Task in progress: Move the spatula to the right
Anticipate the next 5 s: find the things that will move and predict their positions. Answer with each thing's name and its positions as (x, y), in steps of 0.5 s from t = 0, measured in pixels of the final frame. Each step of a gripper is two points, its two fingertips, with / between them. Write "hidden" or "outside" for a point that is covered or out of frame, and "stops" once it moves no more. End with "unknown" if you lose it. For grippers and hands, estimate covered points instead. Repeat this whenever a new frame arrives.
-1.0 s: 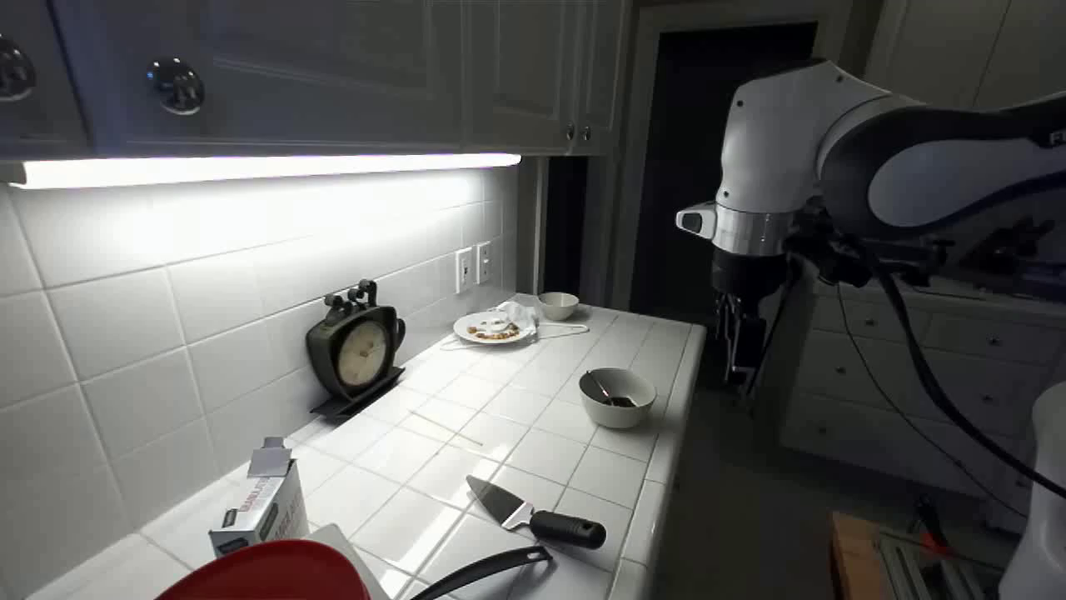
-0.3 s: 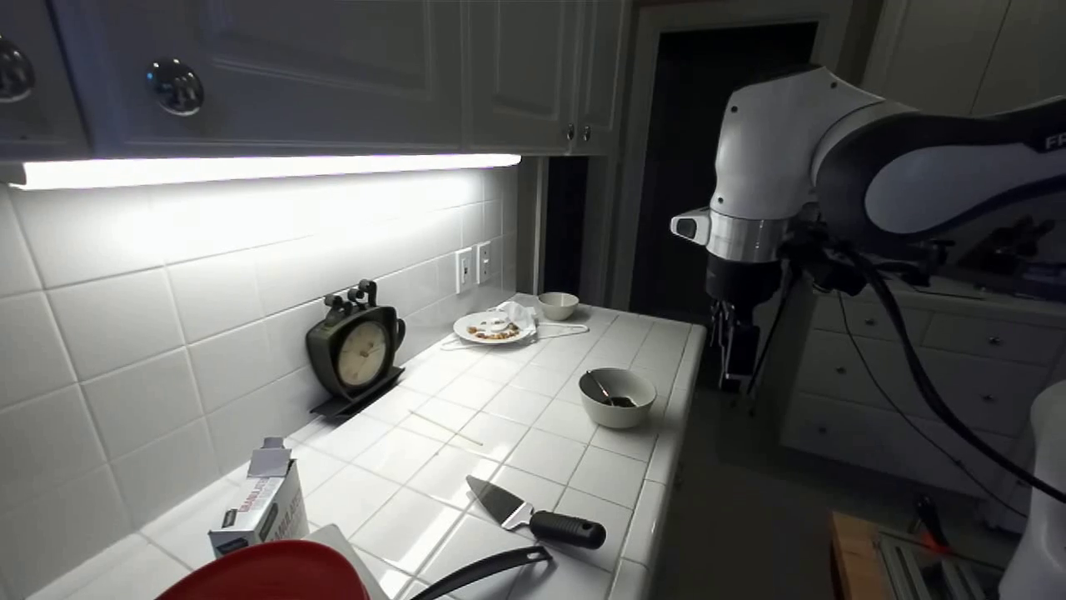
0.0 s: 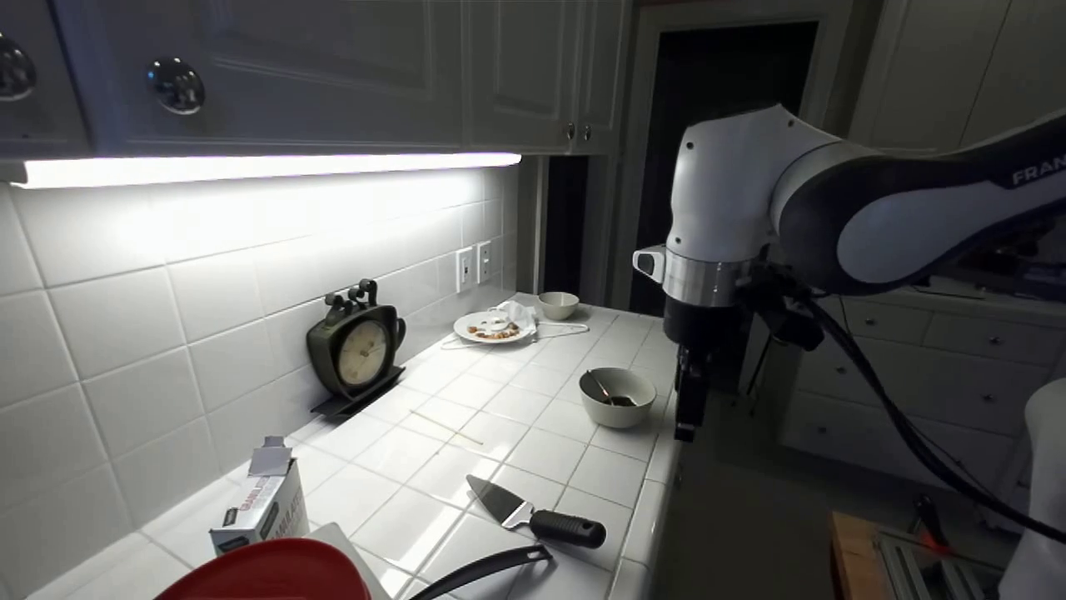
metal spatula with black handle: (536, 515) (536, 515) (536, 515) (536, 515) (536, 515) (536, 515) (551, 499) (569, 443) (589, 380) (621, 356) (653, 333)
gripper: (683, 391)/(679, 436) (624, 423)/(594, 462) (613, 460)/(580, 501) (615, 494)/(585, 538) (600, 497)/(568, 539) (591, 518)/(569, 548) (596, 512)/(583, 533) (629, 439)/(620, 459) (640, 371)/(635, 385) (683, 331)/(679, 341) (722, 317)/(715, 323)

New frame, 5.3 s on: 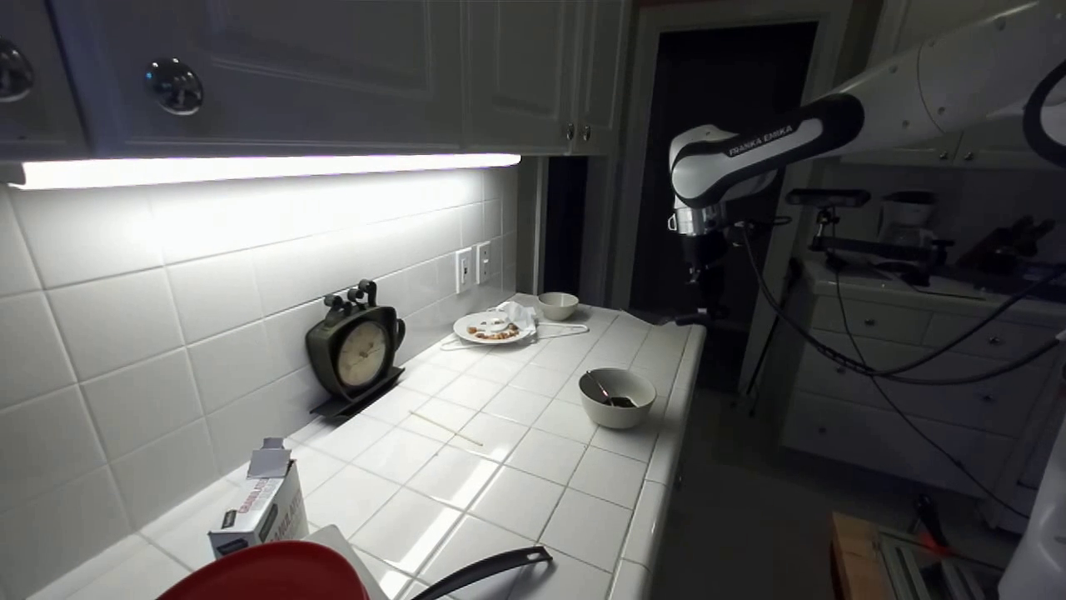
metal spatula with black handle: (675, 317) (665, 318) (656, 326) (647, 341) (639, 347) (630, 354) (626, 358) stops
gripper: (716, 317)/(709, 324) (700, 318)/(694, 325) (698, 321)/(692, 328) (683, 342)/(678, 350) (670, 346)/(666, 354) (664, 348)/(659, 355) (660, 351)/(656, 358) (658, 345)/(650, 358) (655, 330)/(642, 347) (656, 311)/(637, 329) (667, 313)/(649, 331)

